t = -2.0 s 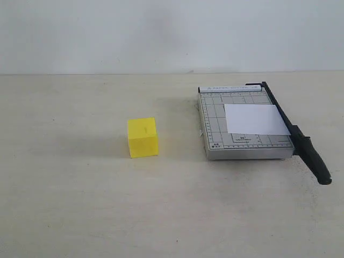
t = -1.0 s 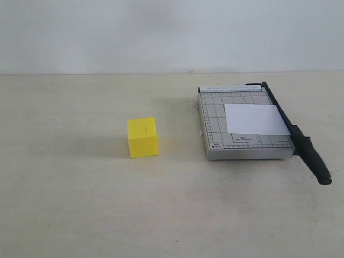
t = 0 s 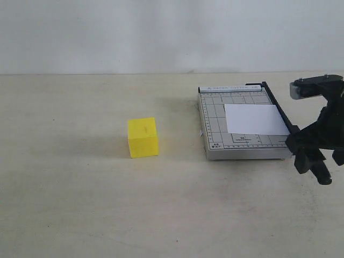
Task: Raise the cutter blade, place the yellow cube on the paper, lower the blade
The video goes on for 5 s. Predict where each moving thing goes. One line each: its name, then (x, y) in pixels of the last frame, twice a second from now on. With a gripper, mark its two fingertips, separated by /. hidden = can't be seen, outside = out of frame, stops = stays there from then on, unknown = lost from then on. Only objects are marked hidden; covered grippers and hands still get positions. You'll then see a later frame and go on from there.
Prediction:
black cutter blade with handle: (300, 140) (300, 140) (300, 140) (303, 127) (306, 116) stops
robot's right gripper: (315, 150)/outside (311, 158)/outside (322, 160)/(335, 158) (323, 155)/(336, 152) (334, 117)/outside (327, 115)/outside (329, 76)/outside outside outside stops

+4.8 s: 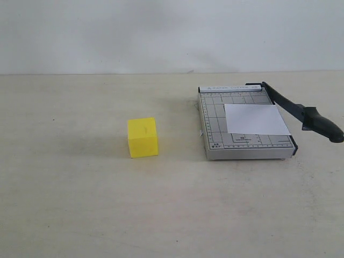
robot's left gripper: outside outside outside outside outside (97, 122)/(99, 123) (197, 110)/(198, 111) (243, 120)/(244, 121) (250, 106)/(252, 107) (251, 115)/(252, 116) (248, 120)/(249, 121)

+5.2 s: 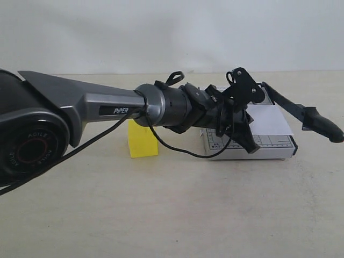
white paper sheet: (258, 120) (266, 121) (273, 123) (279, 124) stops
robot's left gripper: (250, 122)/(251, 123) (262, 124)/(263, 126) (267, 125)/(268, 126) (271, 126)/(272, 128) (279, 122)/(280, 124) (278, 106)/(290, 118) (267, 92)/(284, 110) (196, 75)/(217, 88) (118, 88)/(153, 95) (107, 98)/(142, 99) (109, 105)/(146, 109)

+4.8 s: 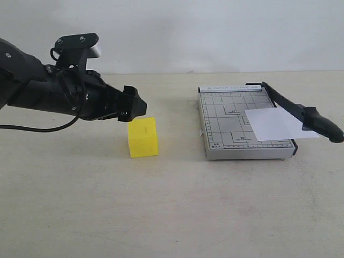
robot's left gripper: (110, 105)/(146, 109) (111, 122)/(153, 122) (125, 110)/(167, 101) (118, 113)/(160, 109) (128, 104)/(160, 127) (140, 112)/(148, 153) (138, 92)/(148, 134) (139, 101)/(149, 137) (138, 102)/(151, 138) (138, 111)/(150, 149) (139, 116)/(149, 153)

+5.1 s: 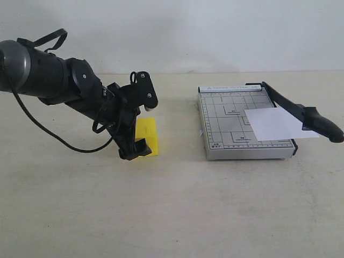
yellow cube: (143, 138) (145, 138) (156, 135) (188, 128) (239, 113) (257, 106) (261, 111) (262, 116) (262, 116) (261, 116) (260, 118)
robot's left gripper: (139, 115)/(149, 153) (140, 123)/(148, 153) (140, 122)/(152, 145) (184, 124)/(196, 151) (228, 100)/(243, 128) (244, 96)/(260, 122) (247, 104)/(263, 129) (252, 104)/(267, 129) stops

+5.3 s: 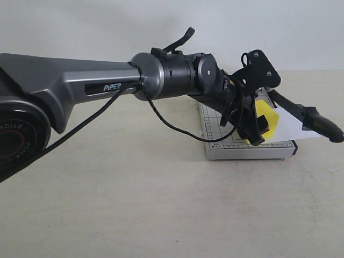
robot's left gripper: (250, 104)/(266, 131) (250, 94)/(269, 123) (253, 87)/(273, 116) (260, 79)/(277, 100) (267, 78)/(269, 80) (274, 63)/(276, 64) (299, 48)/(302, 49) outside outside outside outside

